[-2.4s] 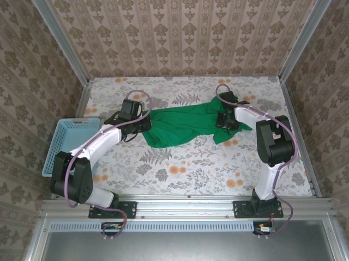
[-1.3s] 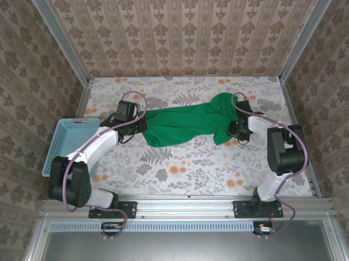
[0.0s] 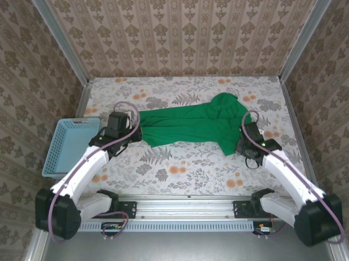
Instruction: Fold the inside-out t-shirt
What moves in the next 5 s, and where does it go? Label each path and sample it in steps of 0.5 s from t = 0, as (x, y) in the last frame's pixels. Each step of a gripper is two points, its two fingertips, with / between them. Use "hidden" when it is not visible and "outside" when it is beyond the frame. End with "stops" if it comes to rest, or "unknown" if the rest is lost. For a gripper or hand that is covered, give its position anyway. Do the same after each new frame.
green t-shirt: (197, 123) (200, 124) (200, 131) (195, 98) (187, 77) (192, 114) (195, 128) (196, 130) (196, 127) (195, 126) (195, 125)
robot's left gripper: (139, 131)/(139, 131) (139, 128)/(139, 128) (139, 141)/(139, 141) (135, 75)/(135, 75) (116, 52)/(116, 52) (134, 140)/(134, 140) (132, 157)/(132, 157) (137, 155)/(138, 154) (136, 140)/(136, 140) (133, 130)/(135, 129) (131, 130)/(141, 126)
robot's right gripper: (244, 148)/(244, 148) (262, 133)/(263, 133) (263, 143)/(263, 144) (249, 65)/(250, 65) (263, 49)/(264, 49) (243, 140)/(244, 140) (251, 158)/(251, 159) (248, 152)/(249, 152) (234, 125)/(235, 125) (227, 113)/(228, 113) (230, 127)/(241, 127)

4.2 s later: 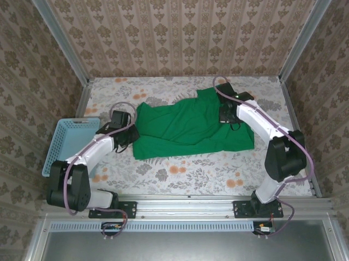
robot's left gripper: (135, 136)/(135, 136) (128, 130)/(136, 125) (139, 141)/(148, 138) (135, 146)/(144, 141) (134, 148)/(145, 144) (142, 145)/(153, 142) (142, 150)/(154, 147) (142, 151)/(153, 148) (141, 147)/(153, 145) (144, 145)/(156, 143) (144, 147)/(156, 145)
robot's right gripper: (230, 119)/(231, 119) (223, 112)/(232, 112) (233, 135)/(244, 138) (241, 136)/(250, 143) (238, 131)/(248, 137) (219, 129)/(230, 134) (214, 126)/(223, 130) (209, 117)/(215, 120) (217, 111)/(226, 115) (200, 120)/(206, 122) (223, 117)/(232, 122)

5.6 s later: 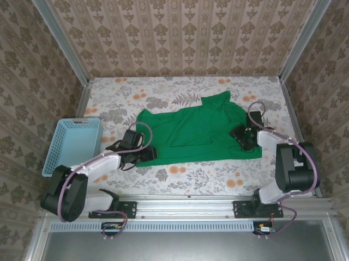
green t-shirt: (199, 134) (203, 140) (203, 140) (203, 140) (203, 140) (203, 140) (203, 140) (203, 140) (202, 133) (201, 129) (200, 128)
robot's left gripper: (142, 157)/(154, 154) (139, 138)/(152, 135) (142, 117)/(151, 113) (148, 114)/(155, 111) (152, 113)/(154, 112) (149, 110)/(149, 110) (149, 110)/(149, 110) (142, 114)/(142, 114) (137, 107)/(137, 107) stops
robot's right gripper: (233, 135)/(241, 143) (241, 135)/(249, 144) (238, 115)/(248, 122) (236, 118)/(246, 125) (233, 109)/(242, 114) (234, 98)/(240, 100) (235, 102)/(240, 103) (237, 98)/(238, 98) (241, 86)/(241, 86) (237, 75)/(237, 75) (229, 74)/(229, 74)

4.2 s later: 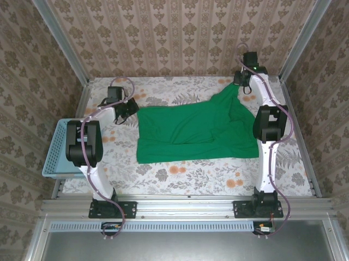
green t-shirt: (201, 130) (200, 129) (199, 128) (200, 130) (202, 135) (202, 138) stops
robot's left gripper: (137, 108)/(137, 108) (136, 109)/(136, 109) (135, 108)/(135, 108) (135, 113)/(135, 113) (135, 126)/(135, 126) (133, 140)/(137, 138) (139, 129)/(146, 126) (140, 137)/(147, 133) (148, 131)/(155, 128) (152, 144)/(159, 141) (152, 144)/(159, 142)
robot's right gripper: (241, 81)/(241, 81) (231, 72)/(231, 72) (235, 80)/(236, 80) (245, 85)/(246, 85) (253, 113)/(253, 114) (253, 132)/(258, 135) (240, 117)/(249, 123) (235, 118)/(243, 124) (229, 114)/(239, 120) (221, 122)/(232, 125) (226, 127)/(230, 127)

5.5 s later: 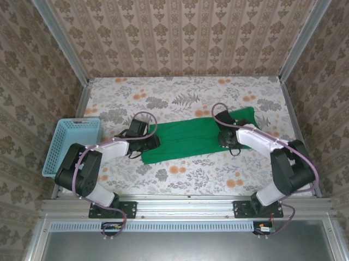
green t-shirt: (203, 138) (202, 138) (202, 138) (202, 138) (202, 138) (202, 138) (201, 139) (201, 139) (196, 139) (184, 140) (178, 140)
robot's left gripper: (150, 145)/(157, 142) (148, 145)/(155, 142) (145, 145)/(152, 142) (147, 133)/(156, 131) (142, 140)/(150, 136) (142, 140)/(150, 136) (132, 141)/(140, 136) (154, 135)/(163, 132) (148, 144)/(156, 141) (136, 145)/(144, 141) (133, 145)/(140, 140)
robot's right gripper: (226, 143)/(231, 144) (229, 129)/(236, 131) (239, 128)/(249, 133) (239, 122)/(257, 128) (240, 124)/(257, 128) (244, 125)/(246, 126) (239, 130)/(250, 135) (248, 128)/(263, 137) (245, 128)/(261, 138) (224, 132)/(242, 138) (223, 134)/(237, 138)

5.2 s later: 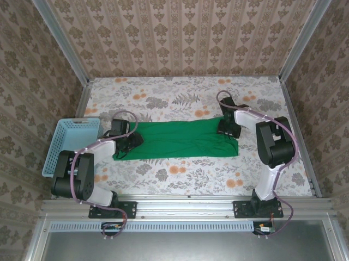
green t-shirt: (177, 140) (177, 140) (202, 142) (194, 146) (180, 149) (175, 150) (172, 151) (172, 151) (174, 150) (179, 149) (186, 152)
robot's left gripper: (132, 145)/(140, 140) (132, 145)/(139, 141) (162, 152)/(171, 150) (144, 150)/(152, 148) (145, 155)/(150, 153) (145, 155)/(149, 154) (138, 157)/(145, 154) (141, 151)/(150, 148) (150, 159)/(153, 158) (155, 148)/(155, 148) (159, 136)/(163, 136)
robot's right gripper: (222, 133)/(232, 136) (226, 133)/(226, 133) (252, 123)/(252, 123) (227, 119)/(227, 119) (175, 131)/(176, 131) (155, 137)/(156, 137) (147, 139)/(155, 139) (175, 124)/(186, 124) (177, 135)/(187, 135) (198, 145)/(205, 147) (206, 155)/(215, 158)

